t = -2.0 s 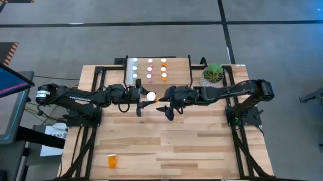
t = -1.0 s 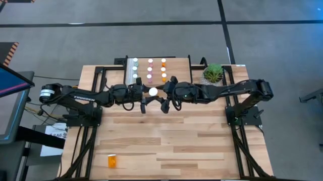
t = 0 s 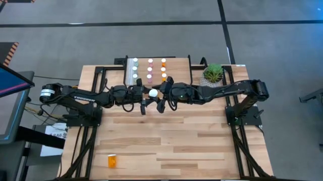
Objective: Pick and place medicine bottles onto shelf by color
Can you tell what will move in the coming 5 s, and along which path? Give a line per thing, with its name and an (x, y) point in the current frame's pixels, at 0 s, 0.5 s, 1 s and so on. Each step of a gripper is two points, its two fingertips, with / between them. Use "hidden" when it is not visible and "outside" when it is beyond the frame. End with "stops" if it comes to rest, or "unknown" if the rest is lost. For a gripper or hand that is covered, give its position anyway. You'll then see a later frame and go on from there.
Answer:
large orange pill bottle with white cap: (153, 94) (153, 94) (159, 87) (164, 81) (170, 74) (175, 68) (179, 62) (177, 62) stops
robot's left gripper: (158, 91)/(159, 97) (158, 90)/(159, 96) (157, 89)/(159, 97) (153, 86)/(155, 96) (151, 85)/(153, 96) (151, 87)/(152, 98) (140, 79)/(142, 88) (139, 78)/(142, 87) (140, 79)/(142, 88) (140, 81)/(142, 90) (143, 93)/(144, 102)
robot's right gripper: (149, 97)/(153, 88) (150, 97)/(152, 91) (151, 97)/(154, 90) (155, 90)/(159, 83) (165, 76)/(169, 70) (177, 64)/(182, 60) (174, 60)/(179, 57) (171, 60)/(175, 57) (172, 61)/(177, 57) (174, 62)/(180, 58) (179, 88)/(183, 80)

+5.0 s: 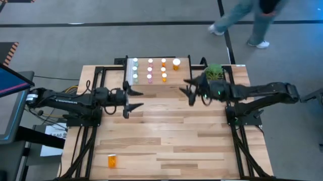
large orange pill bottle with white cap: (112, 161) (112, 161) (112, 161) (112, 161) (112, 161) (114, 161) (123, 162) (126, 165) (128, 169) stops
robot's left gripper: (143, 93)/(144, 102) (142, 112)/(141, 119) (132, 129)/(132, 136) (121, 142)/(121, 149) (107, 144)/(111, 151) (109, 156)/(115, 159) (110, 166)/(117, 169) (118, 160)/(122, 167) (129, 156)/(129, 166) (128, 156)/(128, 167) (129, 169)/(129, 180)
robot's right gripper: (179, 88)/(183, 80) (175, 111)/(180, 102) (173, 111)/(178, 102) (173, 112)/(177, 103) (173, 113)/(177, 104) (173, 116)/(177, 107) (172, 116)/(176, 107) (171, 116)/(176, 106) (169, 136)/(168, 124) (154, 158)/(150, 146) (152, 164)/(148, 153)

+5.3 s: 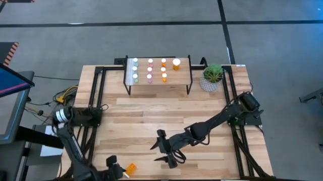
large orange pill bottle with white cap: (130, 170) (130, 170) (130, 170) (129, 169) (130, 165) (141, 158) (151, 151) (160, 145) (166, 144) (168, 142) (168, 139)
robot's left gripper: (127, 172)/(127, 180) (121, 174)/outside (123, 169)/outside (125, 165)/(130, 175) (125, 164)/(128, 170) (133, 149)/(135, 157) (143, 134)/(142, 141) (159, 145)/(158, 153) (165, 144)/(164, 151) (166, 138)/(165, 145) (166, 136)/(165, 143)
robot's right gripper: (155, 161)/(151, 150) (155, 162)/(152, 151) (157, 165)/(153, 154) (158, 167)/(154, 155) (158, 167)/(154, 156) (155, 159)/(152, 148) (160, 134)/(160, 124) (178, 142)/(179, 131) (181, 136)/(182, 126) (179, 135)/(180, 126) (179, 139)/(178, 129)

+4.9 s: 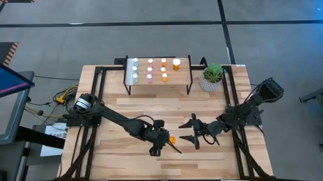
large orange pill bottle with white cap: (168, 139) (170, 137) (171, 136) (170, 135) (171, 131) (173, 127) (175, 123) (175, 122) (173, 121) (172, 121) (170, 122)
robot's left gripper: (166, 137)/(165, 144) (168, 134)/(168, 141) (169, 134)/(168, 141) (168, 132)/(168, 139) (164, 122)/(165, 135) (159, 123)/(159, 136) (171, 118)/(171, 132) (173, 112)/(175, 127) (173, 113)/(174, 124) (174, 116)/(174, 122) (172, 117)/(173, 124)
robot's right gripper: (179, 137)/(179, 128) (177, 141)/(176, 131) (172, 140)/(172, 130) (172, 138)/(172, 132) (171, 138)/(171, 131) (181, 133)/(178, 124) (177, 128)/(175, 120) (177, 126)/(175, 118) (174, 126)/(173, 119) (173, 126)/(172, 118) (172, 130)/(170, 121)

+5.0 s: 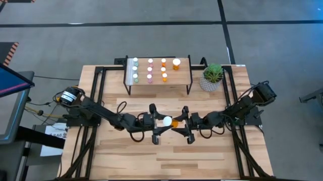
large orange pill bottle with white cap: (170, 122) (165, 125) (160, 125) (160, 129) (162, 132) stops
robot's left gripper: (172, 117)/(173, 124) (168, 120)/(169, 127) (163, 121)/(164, 127) (162, 126)/(163, 132) (164, 128)/(165, 135) (159, 126)/(161, 137) (148, 118)/(151, 130) (140, 118)/(140, 130) stops
robot's right gripper: (172, 130)/(170, 121) (170, 133)/(169, 123) (169, 131)/(169, 122) (169, 129)/(168, 120) (169, 130)/(168, 121) (169, 132)/(168, 123) (166, 136)/(166, 126) (164, 133)/(164, 123) (161, 130)/(162, 121) (157, 130)/(158, 120) (157, 129)/(158, 119)

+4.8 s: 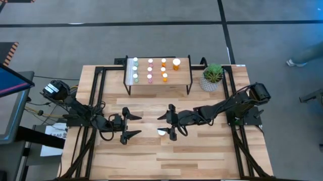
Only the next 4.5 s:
large orange pill bottle with white cap: (162, 132) (162, 132) (162, 132) (162, 132) (162, 132) (162, 132) (162, 132) (162, 132) (163, 128) (173, 103)
robot's right gripper: (157, 129)/(158, 119) (157, 129)/(158, 119) (160, 128)/(161, 118) (162, 135)/(164, 126) (162, 138)/(163, 125) (162, 138)/(162, 127) (162, 138)/(163, 128) (162, 137)/(162, 129) (162, 135)/(163, 128) (171, 112)/(173, 104)

